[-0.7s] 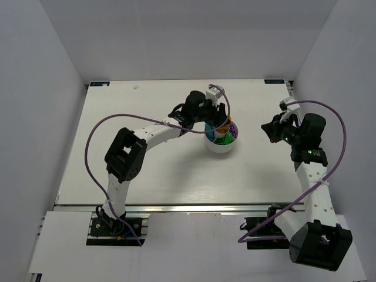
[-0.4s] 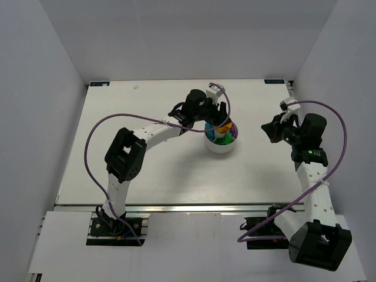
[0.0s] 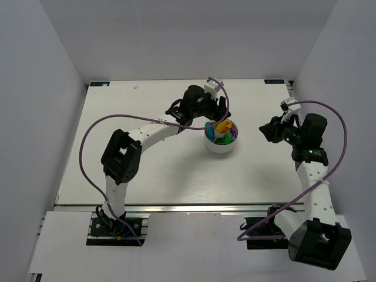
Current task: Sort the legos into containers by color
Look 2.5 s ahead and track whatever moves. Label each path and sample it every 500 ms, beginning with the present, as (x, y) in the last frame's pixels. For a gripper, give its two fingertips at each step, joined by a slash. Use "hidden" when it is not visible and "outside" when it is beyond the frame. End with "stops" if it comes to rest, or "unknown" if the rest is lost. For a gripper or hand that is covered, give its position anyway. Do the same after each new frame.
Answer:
robot's left gripper: (220, 108)/(230, 114) (172, 116)/(188, 126) (162, 128)/(179, 139) (158, 128)/(175, 139) (155, 129)/(173, 139) (154, 129)/(173, 139)
robot's right gripper: (260, 127)/(265, 125) (262, 129)/(279, 123) (265, 137)/(283, 134) (265, 138)/(284, 135) (255, 151)/(269, 142) (265, 138)/(283, 133)

